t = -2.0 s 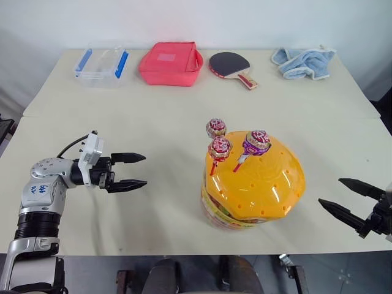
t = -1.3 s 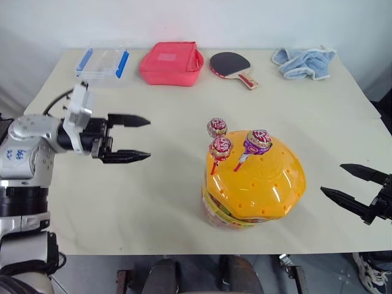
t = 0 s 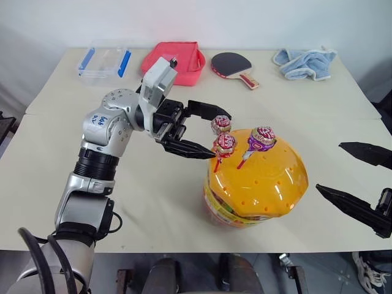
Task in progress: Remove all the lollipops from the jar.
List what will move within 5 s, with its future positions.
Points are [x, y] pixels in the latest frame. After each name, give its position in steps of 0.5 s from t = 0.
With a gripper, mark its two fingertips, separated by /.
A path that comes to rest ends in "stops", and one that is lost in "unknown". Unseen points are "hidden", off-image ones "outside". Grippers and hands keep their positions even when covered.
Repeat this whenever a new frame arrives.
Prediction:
pink lollipop with white stick: [221, 126] [227, 115] [218, 55] [153, 119] [118, 159] stops
red lollipop: [224, 148] [221, 137] [216, 135] [221, 134] [221, 134] [221, 134] [221, 134] [221, 134] [219, 119] [199, 78] [123, 106]
purple lollipop: [259, 143] [251, 132] [250, 131] [253, 131] [253, 131] [253, 131] [253, 131] [253, 131] [251, 131] [247, 130] [253, 131]
left gripper: [232, 118]/[216, 156] [226, 127]/[223, 136] [228, 80]/[226, 86] [153, 131]/[151, 134] [119, 165]/[119, 169] [116, 117]/[131, 132] [187, 112]/[179, 144] [223, 127]/[208, 157] [227, 132]/[221, 145] [209, 96]/[207, 101] [128, 115]/[126, 118]
right gripper: [339, 145]/[316, 185] [346, 138]/[320, 178] [357, 127]/[329, 167] [338, 139]/[318, 181] [327, 136]/[310, 175] [335, 129]/[317, 168] [335, 129]/[315, 168] [337, 131]/[314, 171] [339, 131]/[316, 171] [341, 128]/[317, 168] [326, 128]/[309, 170]

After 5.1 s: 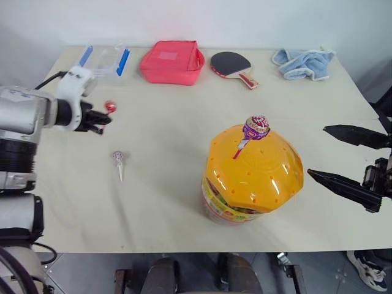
red lollipop: [108, 111] [65, 159] [66, 166] [69, 163] stops
purple lollipop: [254, 132] [254, 132] [254, 132] [254, 132] [256, 128] [261, 126] [260, 116] [209, 130] [159, 143] [147, 160] [142, 168]
left gripper: [112, 119]/[110, 122] [68, 160]/[70, 165] [69, 142]/[77, 148] [193, 81]/[195, 111] [227, 109]/[220, 134] [250, 125]/[246, 138] [259, 127]/[256, 133] [209, 137]/[206, 141] [159, 147]/[157, 150] [145, 153]/[151, 160] [139, 145]/[153, 159]
right gripper: [323, 129]/[307, 170] [320, 125]/[305, 165] [323, 124]/[307, 163] [334, 121]/[315, 161] [334, 131]/[314, 174] [330, 142]/[309, 184] [329, 146]/[307, 187] [327, 141]/[306, 182] [324, 135]/[305, 176] [323, 132]/[305, 170] [327, 132]/[308, 168]

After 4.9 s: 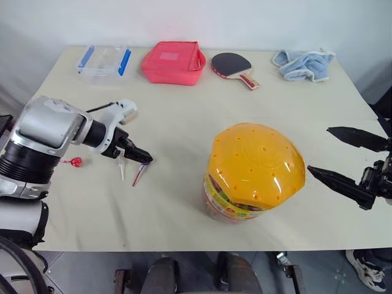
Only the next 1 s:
left gripper: [137, 148]/[153, 160] [145, 135]/[155, 156] [154, 123]/[157, 152]
right gripper: [326, 129]/[307, 167] [328, 143]/[310, 176] [330, 157]/[314, 185]

